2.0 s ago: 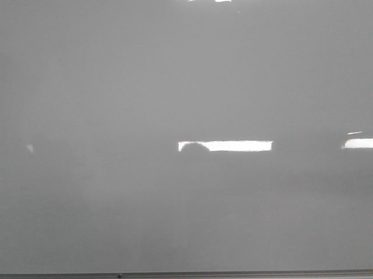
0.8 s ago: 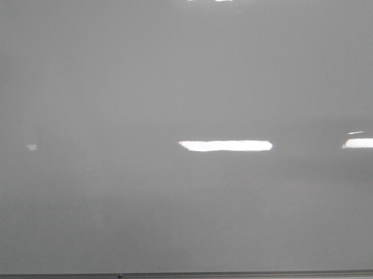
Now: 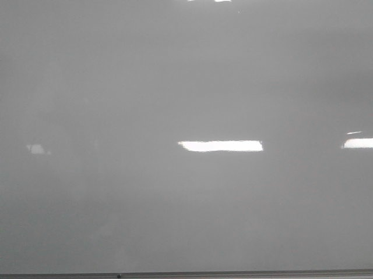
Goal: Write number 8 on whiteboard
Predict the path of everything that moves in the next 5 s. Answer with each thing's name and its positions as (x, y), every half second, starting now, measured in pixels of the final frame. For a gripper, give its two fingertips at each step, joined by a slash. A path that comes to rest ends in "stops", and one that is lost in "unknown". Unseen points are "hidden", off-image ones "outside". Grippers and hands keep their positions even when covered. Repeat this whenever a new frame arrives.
black whiteboard marker with red attachment: hidden hidden hidden hidden hidden hidden hidden hidden (110, 45) (121, 53) (141, 67)
robot's left gripper: outside outside outside outside outside outside outside outside (39, 50)/(42, 53) (126, 102)/(125, 109) (131, 105)/(129, 112)
robot's right gripper: outside outside outside outside outside outside outside outside outside (351, 49)/(346, 40) (220, 69)/(226, 56)

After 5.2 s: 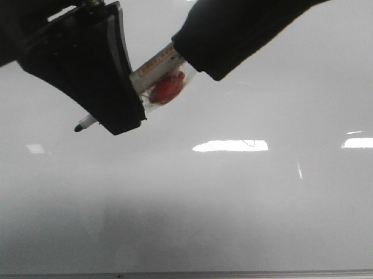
black whiteboard marker with red attachment: (150, 73) (149, 73) (199, 55) (283, 24) (288, 21) (252, 37) (268, 88) (265, 44) (261, 1) (247, 8) (245, 10)
robot's left gripper: (131, 105)/(129, 112) (130, 105)/(129, 112) (115, 51)/(115, 70) outside outside outside outside outside outside (121, 15)/(121, 22) (211, 41)/(222, 56)
robot's right gripper: (191, 43)/(202, 35) (190, 40)/(195, 37) (219, 48)/(222, 45) (349, 1)/(360, 4) outside/(333, 2) (269, 23)/(280, 25) (282, 76)/(293, 77) (285, 13)/(296, 15) outside outside outside

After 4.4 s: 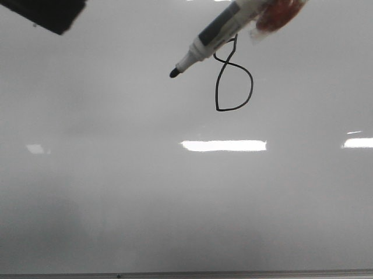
black whiteboard marker with red attachment: (247, 8) (245, 9) (244, 11) (172, 8) (59, 0) hidden hidden hidden hidden hidden hidden
robot's left gripper: (81, 3)/(79, 7) (209, 39)/(222, 54) (214, 42)/(220, 49) (194, 54)/(196, 59) outside outside outside outside outside outside outside

